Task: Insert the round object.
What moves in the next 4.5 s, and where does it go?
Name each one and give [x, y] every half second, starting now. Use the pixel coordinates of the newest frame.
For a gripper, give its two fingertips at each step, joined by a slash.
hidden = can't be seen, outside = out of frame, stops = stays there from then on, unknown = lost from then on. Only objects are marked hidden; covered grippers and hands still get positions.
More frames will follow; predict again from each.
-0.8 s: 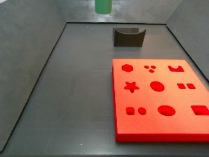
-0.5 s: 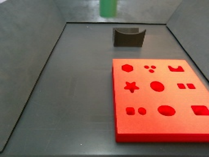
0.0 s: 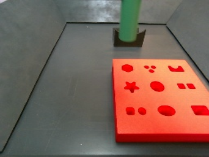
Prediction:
green cylinder: [130, 12] [146, 16] [159, 21] [158, 35] [165, 47] [172, 49] [173, 56] [172, 65] [164, 70] [161, 75]
gripper: outside [159, 4]/[136, 6] [170, 11]/[148, 13] [168, 30]/[147, 30] [175, 43]/[156, 42] [183, 43]/[163, 43] [184, 52]/[164, 51] [182, 61]/[163, 60] [173, 68]/[155, 65] [170, 70]/[153, 68]

